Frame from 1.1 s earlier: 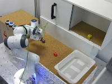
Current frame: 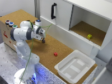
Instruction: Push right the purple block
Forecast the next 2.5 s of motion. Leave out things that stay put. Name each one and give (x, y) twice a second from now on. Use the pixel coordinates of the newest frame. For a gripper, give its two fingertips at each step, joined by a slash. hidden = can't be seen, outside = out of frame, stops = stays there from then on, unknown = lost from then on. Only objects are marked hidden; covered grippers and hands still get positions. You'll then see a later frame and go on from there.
dark purple block: (44, 41) (45, 41) (47, 41) stops
gripper: (40, 38)/(39, 38) (41, 39)/(41, 39) (45, 40)/(45, 40) (46, 39)/(46, 39) (47, 38)/(47, 38) (48, 36)/(45, 35)

